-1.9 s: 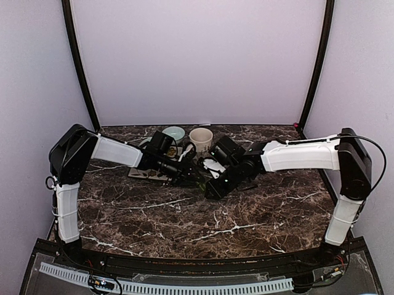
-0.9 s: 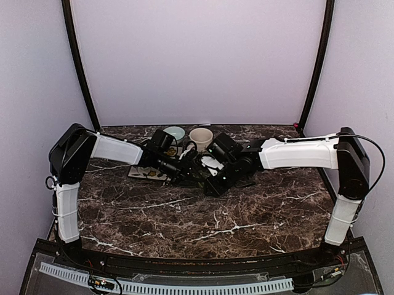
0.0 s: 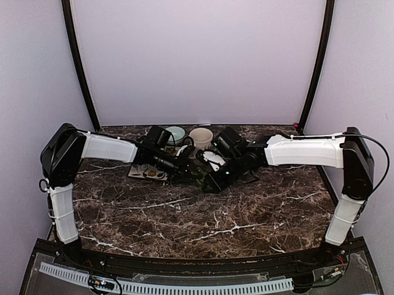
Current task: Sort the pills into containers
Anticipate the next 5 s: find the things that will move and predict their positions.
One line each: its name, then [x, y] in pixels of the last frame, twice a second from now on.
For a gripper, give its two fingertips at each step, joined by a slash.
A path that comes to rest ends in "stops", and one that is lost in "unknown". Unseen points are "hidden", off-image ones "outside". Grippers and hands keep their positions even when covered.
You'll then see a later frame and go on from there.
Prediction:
green pill organizer: [200, 179] [200, 180] [200, 181] [199, 179] [199, 175] [199, 174] [199, 172] [199, 171] [199, 171] stops
robot's left gripper: [198, 181]/[201, 178] [197, 182]/[200, 179] [197, 182]/[200, 179] [198, 180]/[201, 177] [199, 177]/[202, 174] [199, 176]/[202, 173] [199, 174]/[202, 171] [198, 174]/[201, 171] [198, 176]/[201, 173] [199, 173]/[202, 169] [198, 173]/[202, 169]
robot's right gripper: [204, 190]/[211, 186] [204, 192]/[210, 188] [204, 191]/[211, 188] [202, 195]/[212, 188] [205, 187]/[216, 177] [206, 184]/[213, 177] [207, 182]/[210, 179] [207, 180]/[207, 180] [205, 184]/[214, 176] stops

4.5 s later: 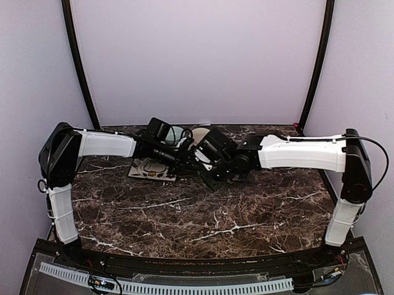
green pill organizer: [199, 168] [199, 168] [198, 168] [201, 168] [206, 169] [206, 168] [206, 166] [205, 166] [205, 170] [205, 173] [205, 174]
robot's left gripper: [199, 173]/[202, 169] [199, 172]/[202, 169] [198, 170]/[201, 166] [199, 168]/[203, 164] [201, 168]/[204, 164] [203, 168]/[206, 163] [203, 167]/[206, 162] [203, 167]/[206, 163] [202, 170]/[205, 166] stops
robot's right gripper: [205, 182]/[212, 175] [206, 181]/[211, 176] [209, 177]/[209, 177] [219, 177]/[219, 177] [221, 174]/[230, 170] [216, 173]/[228, 166] [210, 176]/[224, 167] [210, 176]/[217, 171] [210, 179]/[217, 175] [209, 181]/[216, 178] [209, 179]/[216, 178]

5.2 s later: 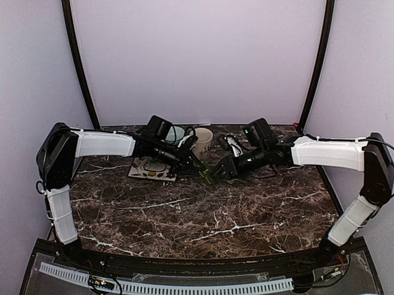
green pill organizer: [205, 174] [204, 170] [204, 165] [204, 165] [204, 165] [206, 169] [207, 174] [206, 173] [207, 169] [209, 163] [209, 159]
robot's left gripper: [201, 172]/[204, 169] [201, 170]/[204, 167] [203, 168]/[206, 165] [203, 169]/[206, 165] [203, 168]/[206, 165] [203, 171]/[206, 167] [201, 175]/[204, 171] [201, 174]/[204, 170] [204, 167]/[206, 163] [206, 164]/[208, 160] [206, 158]/[208, 155]
robot's right gripper: [211, 176]/[217, 176] [206, 175]/[217, 171] [204, 179]/[216, 172] [208, 177]/[219, 170] [208, 177]/[219, 170] [211, 178]/[219, 174] [216, 169]/[223, 169] [211, 175]/[223, 169] [216, 172]/[230, 172] [218, 162]/[228, 168] [221, 165]/[229, 174]

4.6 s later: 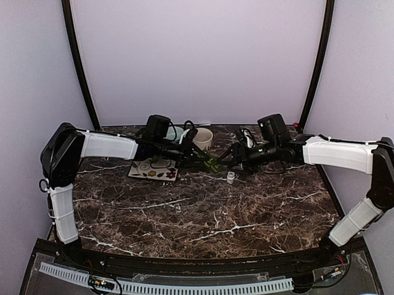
green pill organizer: [209, 162] [210, 158] [210, 155] [210, 151] [210, 149] [209, 147] [207, 150] [206, 154] stops
robot's left gripper: [206, 163]/[208, 159] [207, 157]/[208, 153] [207, 154]/[209, 150] [207, 152]/[208, 148] [207, 151]/[208, 146] [206, 149]/[207, 145] [204, 154]/[205, 149] [201, 157]/[201, 152] [199, 155]/[199, 150] stops
robot's right gripper: [218, 161]/[228, 168] [221, 163]/[228, 173] [217, 154]/[222, 164] [214, 151]/[218, 160] [212, 148]/[214, 153] [211, 146]/[213, 151] [211, 149]/[212, 153] [210, 154]/[211, 158] [206, 151]/[208, 154] [206, 150]/[208, 153] [203, 152]/[207, 157]

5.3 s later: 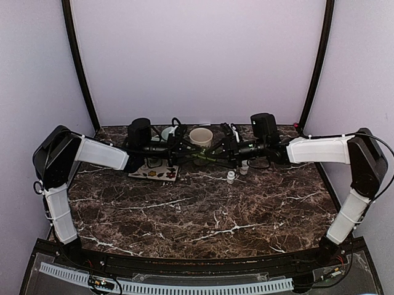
green pill organizer: [203, 155] [203, 152] [203, 153] [203, 152] [203, 151] [205, 148] [206, 146] stops
robot's left gripper: [199, 156]/[199, 151] [199, 156]/[199, 151] [198, 156]/[198, 151] [192, 158]/[192, 148] [183, 140]/[185, 136] [194, 154]/[200, 160] [189, 150]/[198, 161] [192, 145]/[201, 157] [194, 145]/[203, 157] stops
robot's right gripper: [206, 154]/[210, 161] [210, 152]/[213, 158] [210, 153]/[211, 156] [211, 151]/[212, 155] [212, 152]/[214, 156] [213, 147]/[215, 151] [215, 145]/[216, 149] [213, 145]/[215, 149] [210, 145]/[212, 149] [209, 147]/[211, 151] [208, 149]/[211, 152]

